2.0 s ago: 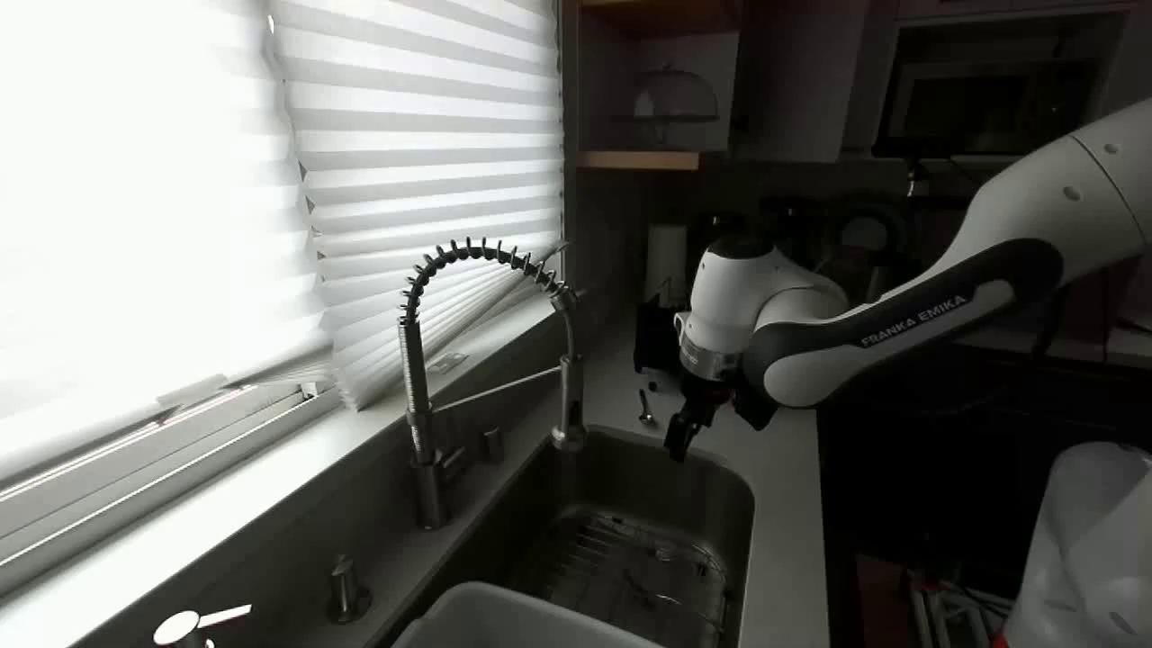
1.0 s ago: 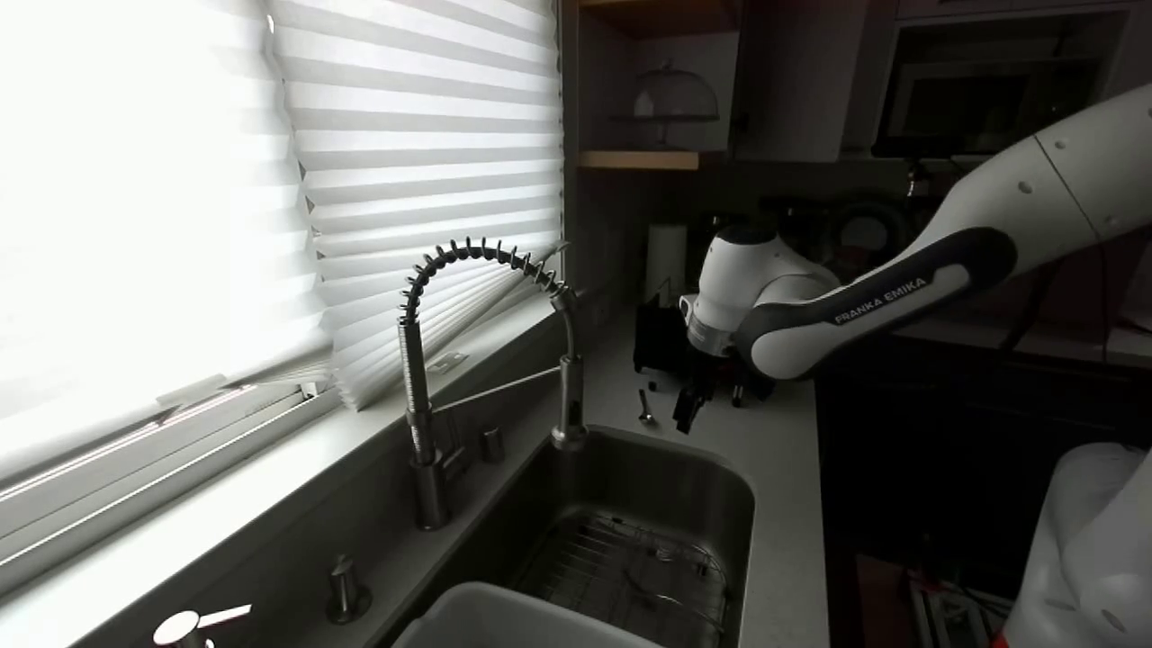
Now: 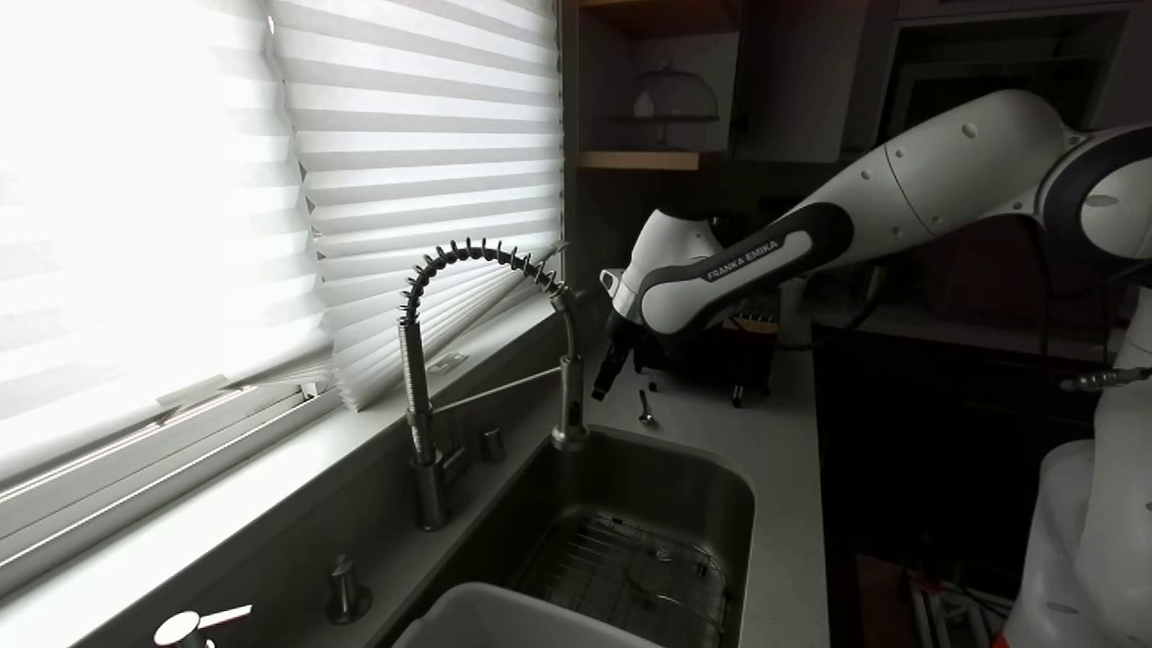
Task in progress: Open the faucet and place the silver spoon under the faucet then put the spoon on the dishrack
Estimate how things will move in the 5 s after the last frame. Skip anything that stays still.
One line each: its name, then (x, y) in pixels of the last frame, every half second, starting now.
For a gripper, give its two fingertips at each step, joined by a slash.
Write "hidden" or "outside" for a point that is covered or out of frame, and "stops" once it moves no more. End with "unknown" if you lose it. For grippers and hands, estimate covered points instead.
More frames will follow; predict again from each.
gripper: (610, 370)/(598, 398) (556, 372)/(548, 399) (537, 374)/(531, 400) (537, 371)/(531, 397) (534, 359)/(528, 381) (524, 361)/(516, 372) (516, 387)/(503, 389) (494, 400)/(478, 398) (478, 409)/(460, 405) (467, 419)/(450, 415) (462, 418)/(447, 415)

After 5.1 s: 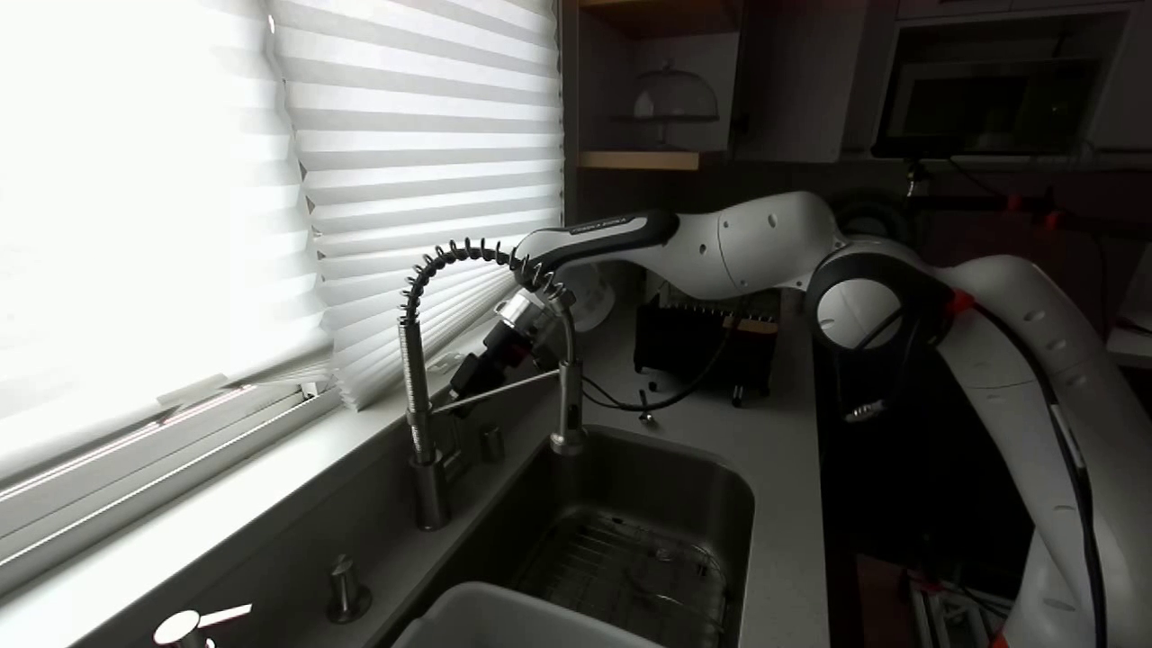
gripper: (460, 418)/(447, 415) (458, 418)/(446, 415) (459, 420)/(446, 418) (471, 415)/(450, 413) (485, 399)/(465, 397) (567, 385)/(548, 391) (646, 379)/(620, 391) (658, 376)/(631, 390) (665, 379)/(635, 389) (676, 388)/(642, 394) (670, 397)/(634, 402)

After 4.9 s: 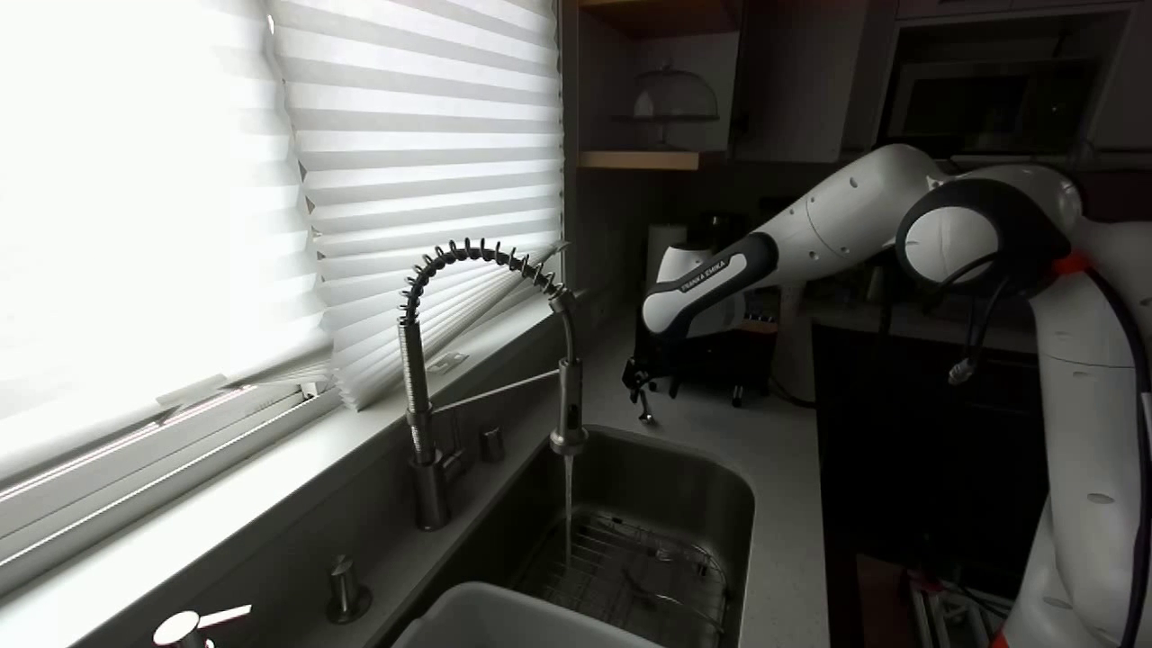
silver spoon: (644, 409) (644, 409) (644, 409) (644, 411) (635, 415) (617, 419) (609, 422) (591, 437) (580, 449) (573, 458) (561, 469)
gripper: (671, 397)/(635, 402) (661, 402)/(631, 406) (649, 409)/(636, 411) (648, 410)/(637, 412) (640, 412)/(637, 413) (613, 414)/(610, 414) (608, 420)/(604, 420) (585, 434)/(581, 434) (571, 457)/(568, 457) (568, 476)/(564, 475) (552, 482)/(548, 481)

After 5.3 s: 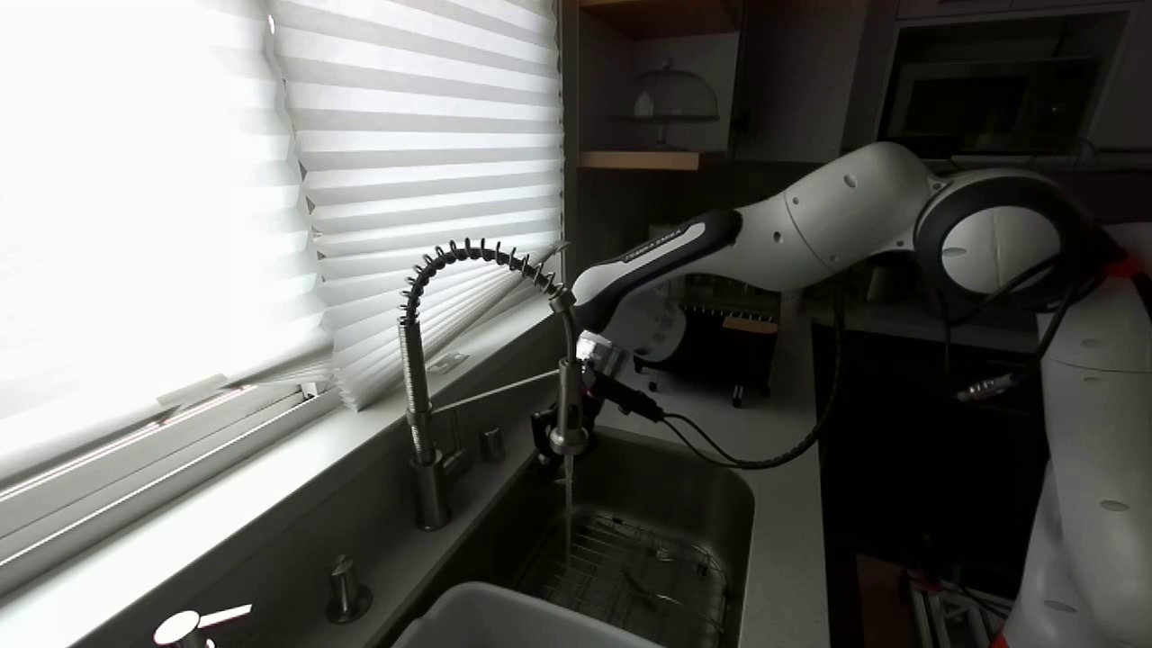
silver spoon: (554, 475) (556, 481) (568, 473) (585, 458) (610, 430) (629, 396) (635, 363) (643, 336) (650, 319) (664, 301) (678, 288)
gripper: (547, 483)/(543, 482) (545, 490)/(541, 489) (548, 491)/(544, 490) (571, 473)/(567, 472) (610, 435)/(606, 435) (631, 399)/(628, 399) (641, 364)/(637, 364) (642, 334)/(639, 334) (654, 314)/(650, 314) (657, 306)/(653, 306) (683, 269)/(680, 269)

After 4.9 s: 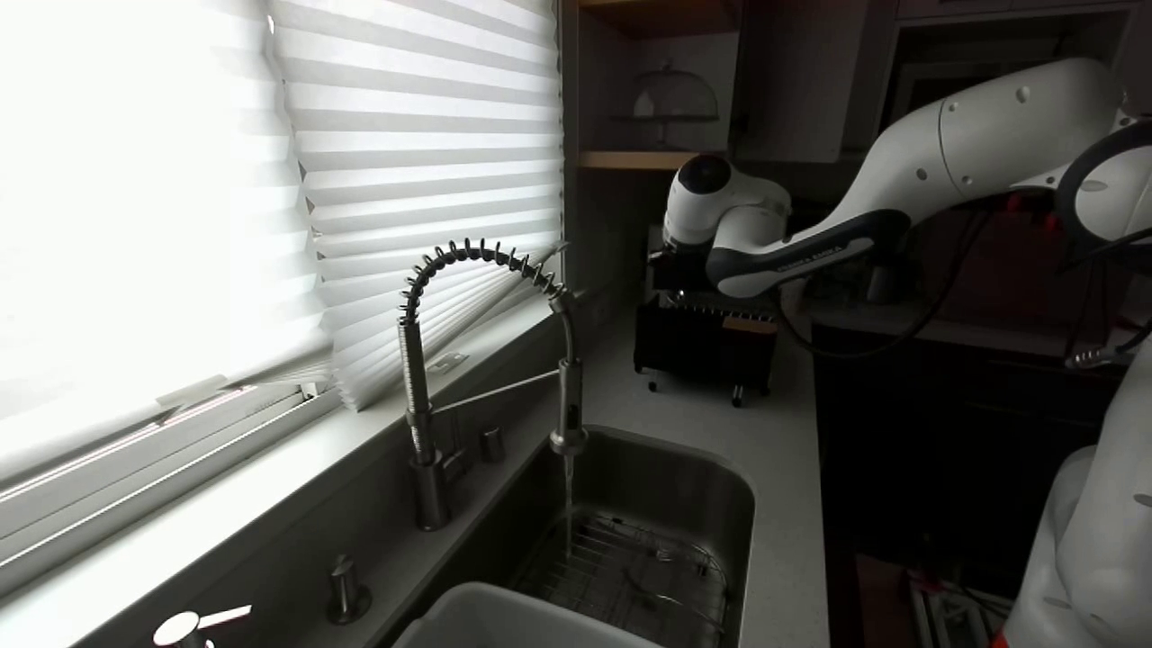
gripper: (676, 278)/(673, 278) (690, 264)/(686, 264) (679, 271)/(676, 271) (664, 278)/(661, 278) (655, 290)/(652, 290) (652, 300)/(649, 300) (657, 300)/(639, 301) (667, 278)/(630, 279) (676, 267)/(636, 265) (680, 285)/(640, 284) (687, 292)/(646, 296)

